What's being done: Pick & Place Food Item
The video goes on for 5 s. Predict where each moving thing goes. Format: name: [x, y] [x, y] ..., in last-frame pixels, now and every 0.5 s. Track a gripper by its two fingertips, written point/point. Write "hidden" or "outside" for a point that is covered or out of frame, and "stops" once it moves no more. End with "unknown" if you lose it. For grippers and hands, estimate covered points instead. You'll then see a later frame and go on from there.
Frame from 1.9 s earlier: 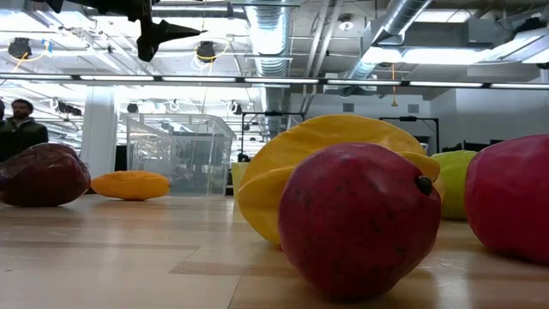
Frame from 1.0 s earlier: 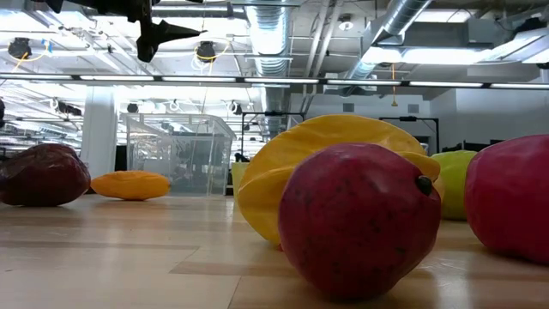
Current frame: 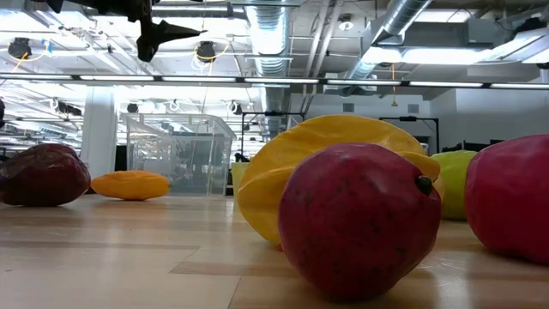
blue water bottle: hidden hidden [547, 50] [502, 62] [430, 73] [374, 94] [378, 144] [376, 147] [378, 147] stops
robot's right gripper: outside outside outside outside outside [387, 50]/[390, 51] [382, 112]/[384, 112] [377, 114]/[380, 115] [381, 109]/[383, 109] stops

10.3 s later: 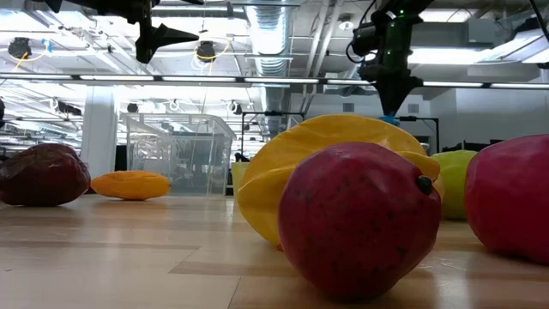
robot's left gripper: [200, 38]/[204, 5] [200, 38]/[204, 5] [217, 37]/[221, 4] [204, 7]/outside [196, 2]/outside [196, 10]/outside [196, 10]/outside [196, 13]/outside stops
robot's right gripper: [386, 116]/[391, 116] [374, 114]/[381, 115] [382, 95]/[394, 100] [358, 122]/[368, 127] [360, 146]/[351, 149] [359, 156]/[346, 157] [356, 157]/[342, 155] [362, 157]/[344, 154] [362, 159]/[341, 158] [367, 176]/[347, 174] [368, 184]/[351, 181]

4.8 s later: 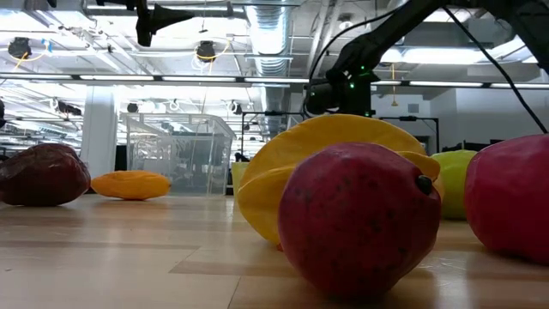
robot's left gripper: [196, 16]/outside [196, 16]/outside [196, 16]/outside [198, 21]/outside [208, 25]/outside stops
robot's right gripper: [370, 185]/[350, 181] [368, 179]/[353, 177] [348, 140]/[340, 143] [337, 101]/[333, 110] [331, 99]/[331, 107] [309, 112]/[307, 119] [314, 138]/[313, 144] [313, 140]/[313, 143] [310, 139]/[310, 143] [310, 139]/[311, 143] [314, 150]/[314, 154]

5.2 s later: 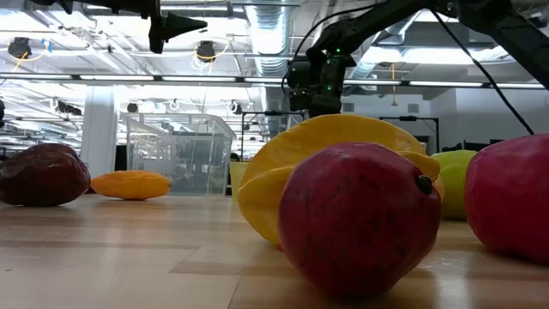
robot's right gripper: [317, 152]/[317, 154] [311, 128]/[311, 129] [327, 75]/[328, 76] [335, 109]/[337, 110] [330, 119]/[332, 120] [327, 115]/[335, 119] [357, 68]/[366, 76] [465, 67]/[477, 85] outside outside outside

